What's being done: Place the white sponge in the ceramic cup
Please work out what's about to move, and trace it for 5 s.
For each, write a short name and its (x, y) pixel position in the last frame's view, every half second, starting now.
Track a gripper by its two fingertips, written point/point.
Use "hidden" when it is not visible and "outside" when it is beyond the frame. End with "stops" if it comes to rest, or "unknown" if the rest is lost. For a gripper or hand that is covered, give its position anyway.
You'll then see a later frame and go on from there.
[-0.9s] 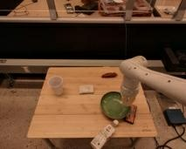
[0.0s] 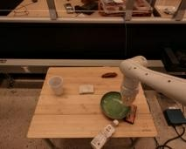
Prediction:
robot's right gripper: (127, 103)/(124, 103) (127, 103)/(124, 103) (127, 103)/(124, 103) (126, 101)/(123, 101) (108, 80)/(106, 81) (99, 75)/(96, 76) (96, 75)/(94, 76) (93, 78)/(85, 87) (92, 78)/(83, 90) (89, 79)/(82, 92) (90, 81)/(83, 94)

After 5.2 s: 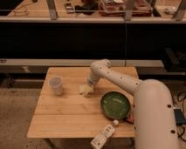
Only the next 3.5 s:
white sponge: (87, 89) (80, 83) (74, 76) (67, 70) (58, 75) (55, 79) (53, 81) (53, 83)
robot's right gripper: (90, 81)/(84, 93) (84, 85)/(81, 90) (77, 78)/(76, 79) (67, 69)/(67, 69) (58, 74)/(58, 74) (54, 78)/(53, 79) (57, 74)/(49, 87) (57, 75)/(47, 89)

